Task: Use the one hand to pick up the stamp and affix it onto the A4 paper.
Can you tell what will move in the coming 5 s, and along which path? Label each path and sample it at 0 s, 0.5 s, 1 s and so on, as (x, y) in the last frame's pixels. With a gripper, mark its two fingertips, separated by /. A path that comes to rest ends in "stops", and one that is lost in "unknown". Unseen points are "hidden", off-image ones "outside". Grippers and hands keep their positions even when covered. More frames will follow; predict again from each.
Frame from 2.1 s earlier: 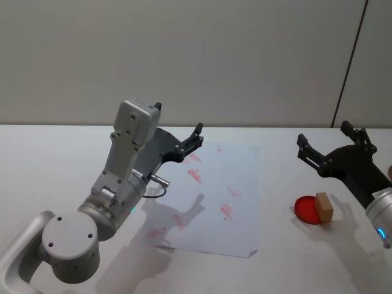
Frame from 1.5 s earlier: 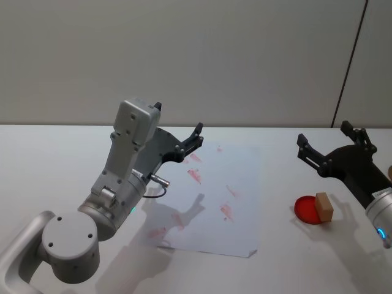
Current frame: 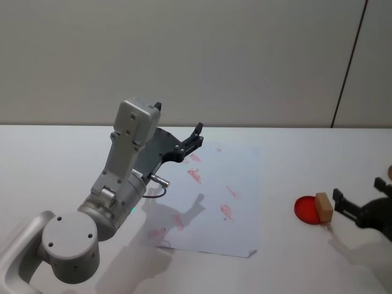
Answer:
wooden stamp: (324, 207) (324, 207) (324, 207) (324, 207) (322, 207) (320, 207) (316, 207) (308, 195) (278, 181) (242, 184) (210, 207)
robot's right gripper: (335, 196)/(374, 185) (320, 209)/(357, 197) (308, 213)/(344, 201) (301, 213)/(338, 201) (296, 209)/(328, 199) (302, 206)/(318, 201) (306, 205)/(314, 202) (301, 188)/(309, 185) (273, 169)/(281, 165) (227, 179)/(234, 174) (196, 209)/(202, 202)

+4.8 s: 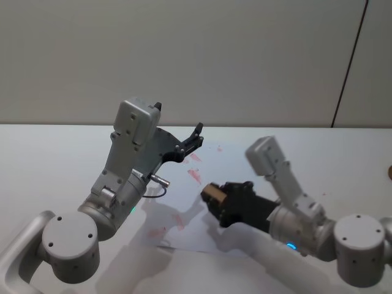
wooden stamp: (214, 199) (203, 219) (205, 216) (207, 204) (235, 167) (279, 165) (308, 180) (320, 193) (317, 201) (311, 203) (308, 205)
robot's right gripper: (204, 197)/(210, 191) (194, 219)/(199, 213) (195, 222)/(200, 215) (196, 204)/(202, 198) (218, 155)/(225, 150) (269, 160)/(277, 156) (300, 180)/(307, 175) (311, 191)/(318, 186) (306, 200)/(314, 196) (301, 200)/(308, 196) (293, 203)/(311, 192)

